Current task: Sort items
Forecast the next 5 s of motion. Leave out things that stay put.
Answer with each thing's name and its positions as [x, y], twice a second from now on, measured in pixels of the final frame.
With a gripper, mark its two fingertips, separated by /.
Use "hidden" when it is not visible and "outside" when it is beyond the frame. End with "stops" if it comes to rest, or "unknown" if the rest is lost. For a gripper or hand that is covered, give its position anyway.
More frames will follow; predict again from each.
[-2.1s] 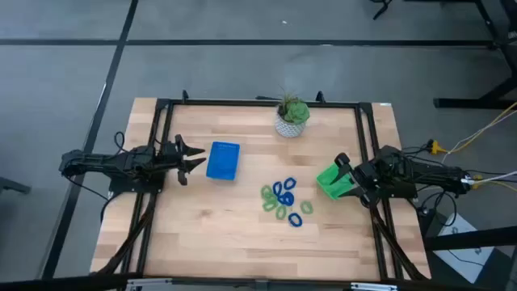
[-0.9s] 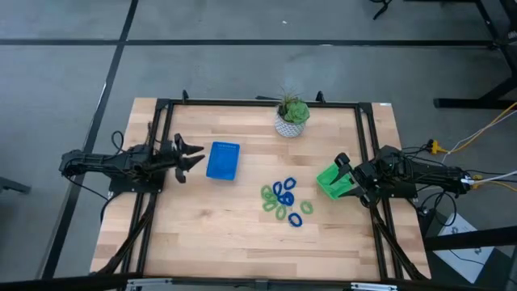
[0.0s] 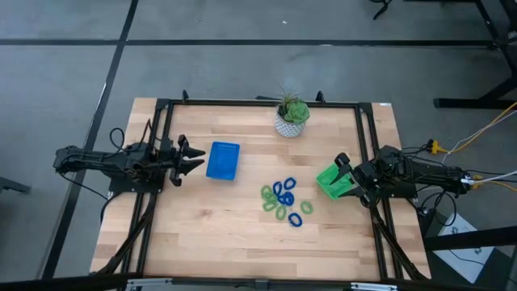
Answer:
green hair tie: [269, 196] [269, 196] [269, 196] [269, 196] [269, 196] [269, 196] [269, 196] [270, 195] [271, 195] [275, 184] [275, 162]
robot's left gripper: [206, 153]/[205, 161] [223, 162]/[222, 170] [248, 174]/[246, 183] [262, 186]/[259, 198] [272, 189]/[269, 200] [273, 187]/[271, 197] [271, 186]/[269, 196] [270, 191]/[269, 197] [270, 193]/[270, 194] [274, 183]/[274, 184] [271, 157]/[271, 159]

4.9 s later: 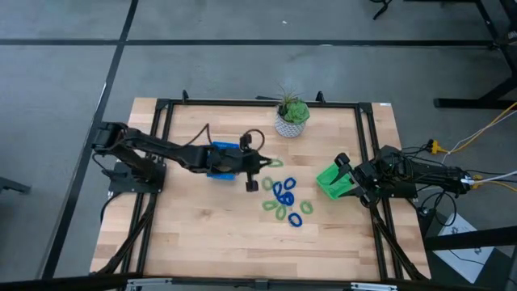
green hair tie: [275, 163] [275, 158] [275, 157] [275, 157] [276, 157] [276, 156] [276, 156] [276, 156] [276, 156] [279, 156] [297, 157]
robot's left gripper: [272, 160]/[272, 161] [271, 155]/[272, 156] [271, 154]/[272, 155] stops
robot's right gripper: [338, 196]/[330, 185] [343, 194]/[334, 182] [357, 189]/[348, 176] [362, 183]/[353, 170] [332, 163]/[327, 153] [309, 163]/[306, 151] [283, 162]/[282, 152] [276, 160]/[276, 153] [276, 157]/[276, 156] [279, 158]/[279, 157] [299, 156]/[299, 154]

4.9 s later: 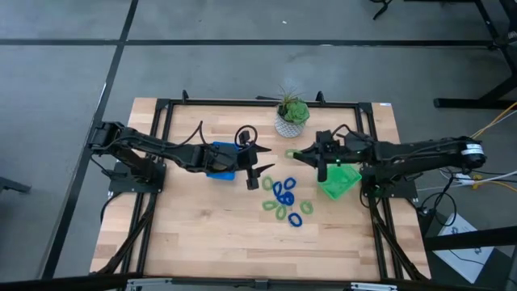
green hair tie: [292, 154] [313, 169] [332, 178] [337, 179] stops
robot's right gripper: [294, 155]/[294, 154] [314, 170]/[314, 169] [335, 188]/[336, 188] [341, 181]/[342, 180] [341, 180]/[342, 179] [341, 180]/[342, 179] [339, 181]/[343, 178] [333, 180]/[336, 177] [310, 171]/[311, 167] [297, 180]/[298, 176] [297, 200]/[297, 195]

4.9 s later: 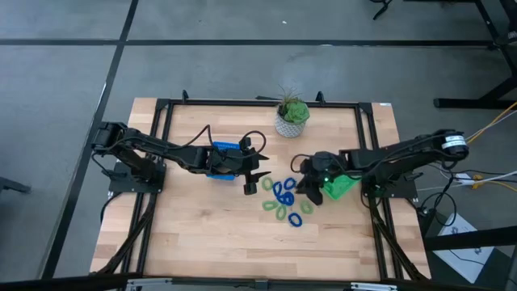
green hair tie: [307, 208] [307, 208] [307, 208] [307, 208] [306, 207] [303, 208] [301, 204] [299, 198] [299, 189] [301, 176] [310, 173]
robot's right gripper: [295, 193]/[295, 188] [303, 210]/[302, 205] [305, 204]/[305, 199] [305, 203]/[305, 198] [304, 203]/[304, 198] [301, 202]/[301, 201] [300, 201]/[300, 200] [298, 195]/[298, 195] [300, 179]/[300, 179] [304, 169]/[304, 169] [309, 161]/[309, 161]

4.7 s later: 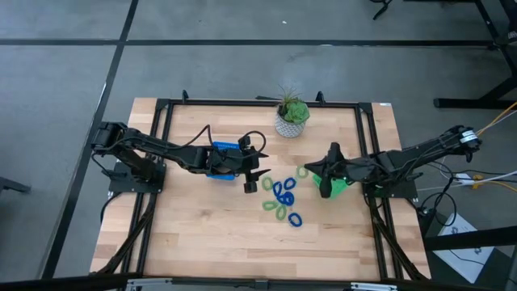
green hair tie: [302, 171] [316, 174] [330, 177] [340, 179] [337, 181] hidden hidden hidden hidden hidden hidden
robot's right gripper: [305, 165]/[305, 165] [316, 160]/[316, 160] [331, 159]/[331, 159] [341, 163]/[341, 163] [338, 164]/[339, 164] [335, 168]/[335, 168] [334, 174]/[334, 174] [333, 174]/[334, 174] [332, 175]/[335, 172] [306, 175]/[309, 172] [295, 177]/[297, 173]

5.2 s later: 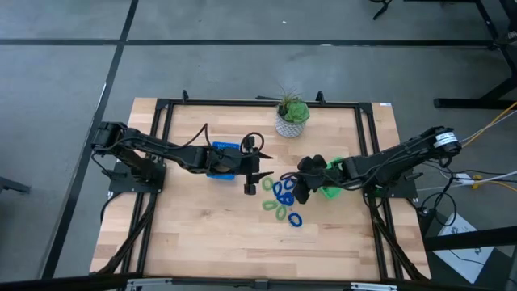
green hair tie: [267, 184] [267, 184] [267, 184] [267, 184] hidden hidden hidden hidden [254, 191] [256, 196] [258, 196]
robot's left gripper: [273, 159]/[273, 172] [271, 164]/[271, 177] [266, 175]/[266, 186] [264, 180]/[260, 191] [268, 184]/[264, 191] [260, 191]/[259, 193] [253, 187]/[252, 188] [251, 187]/[251, 188] [255, 197]/[255, 197] [257, 201]/[256, 202] [257, 200]/[257, 201]
robot's right gripper: [291, 179]/[294, 175] [286, 186]/[289, 183] [285, 186]/[287, 182] [284, 187]/[286, 183] [287, 197]/[288, 193] [287, 198]/[289, 194] [287, 198]/[288, 194] [283, 198]/[284, 194] [273, 188]/[274, 183] [268, 197]/[267, 191] [267, 195]/[265, 180]

